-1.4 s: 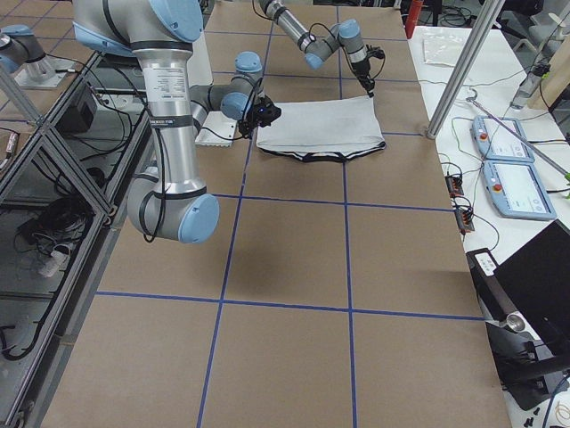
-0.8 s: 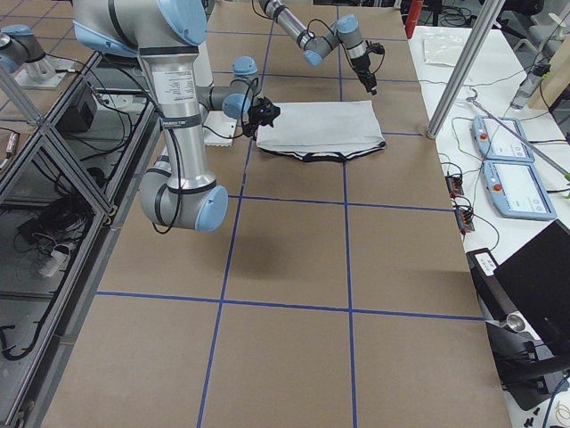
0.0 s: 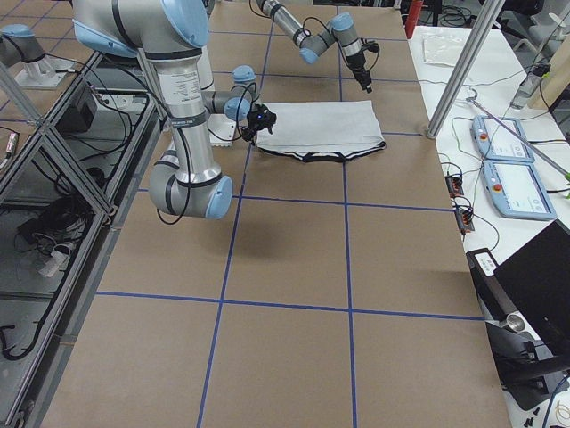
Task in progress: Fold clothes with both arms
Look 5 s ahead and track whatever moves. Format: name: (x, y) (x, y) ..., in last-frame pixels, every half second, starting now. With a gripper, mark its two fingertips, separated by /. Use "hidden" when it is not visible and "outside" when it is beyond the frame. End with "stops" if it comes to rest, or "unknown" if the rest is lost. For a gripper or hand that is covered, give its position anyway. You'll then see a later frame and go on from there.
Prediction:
grey shirt with black trim: (321, 129) (321, 129) (321, 129) (322, 130) (323, 130) (320, 131) (317, 131) (315, 131) (315, 131) (308, 130) (301, 129)
robot's left gripper: (365, 90)/(370, 93) (365, 90)/(370, 93) (364, 90)/(369, 93) (363, 89)/(367, 91) (362, 88)/(367, 91) (349, 86)/(354, 87) (301, 91)/(306, 92) (269, 99)/(274, 102) (257, 104)/(262, 107) (257, 106)/(259, 107) (255, 100)/(255, 100)
robot's right gripper: (270, 135)/(254, 145) (272, 136)/(256, 146) (276, 136)/(260, 146) (277, 137)/(263, 145) (270, 142)/(269, 143) (266, 139)/(265, 140) (261, 137)/(259, 138) stops

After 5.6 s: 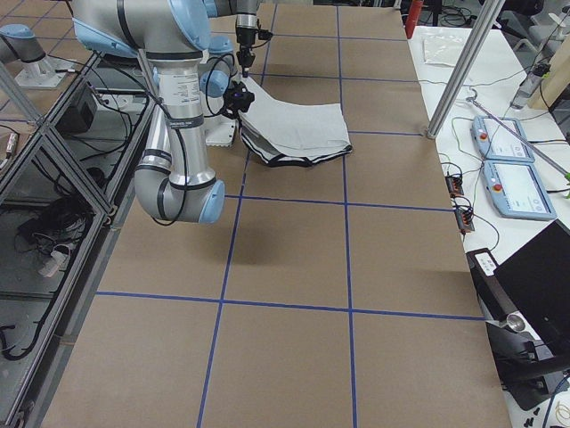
grey shirt with black trim: (293, 128) (301, 130) (308, 132) (313, 133) stops
robot's left gripper: (246, 79)/(246, 79) (262, 72)/(263, 72) (300, 80)/(300, 80) (327, 88)/(327, 88) (353, 89)/(358, 90) (356, 86)/(361, 88) (337, 102)/(337, 102) (317, 116)/(317, 116) (332, 120)/(332, 120) (368, 108)/(368, 108) (374, 96)/(374, 96)
robot's right gripper: (242, 124)/(241, 124) (267, 113)/(266, 113) (303, 117)/(302, 118) (326, 127)/(325, 128) (365, 130)/(357, 139) (381, 141)/(371, 156) (386, 151)/(377, 167) (387, 151)/(377, 167) (383, 154)/(374, 170) (375, 148)/(366, 164) (352, 135)/(344, 152)

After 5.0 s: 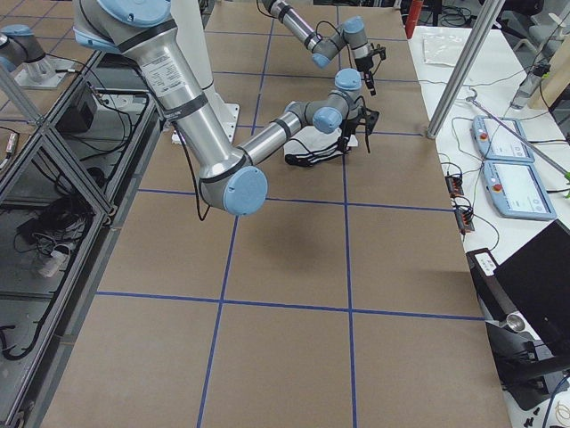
robot's left gripper: (374, 95)/(374, 95) (365, 83)/(365, 83) (361, 78)/(361, 78) (360, 77)/(360, 77) (359, 77)/(359, 77) (356, 75)/(356, 75) (350, 56)/(350, 56) (350, 22)/(350, 22) outside outside outside
robot's right gripper: (351, 135)/(343, 152) (328, 121)/(321, 137) (322, 127)/(320, 131) (342, 135)/(342, 135) (370, 148)/(370, 148) (374, 161)/(374, 161) (371, 185)/(370, 190) (357, 232)/(357, 242) (334, 249)/(336, 275) (330, 249)/(332, 278) (330, 252)/(330, 282)

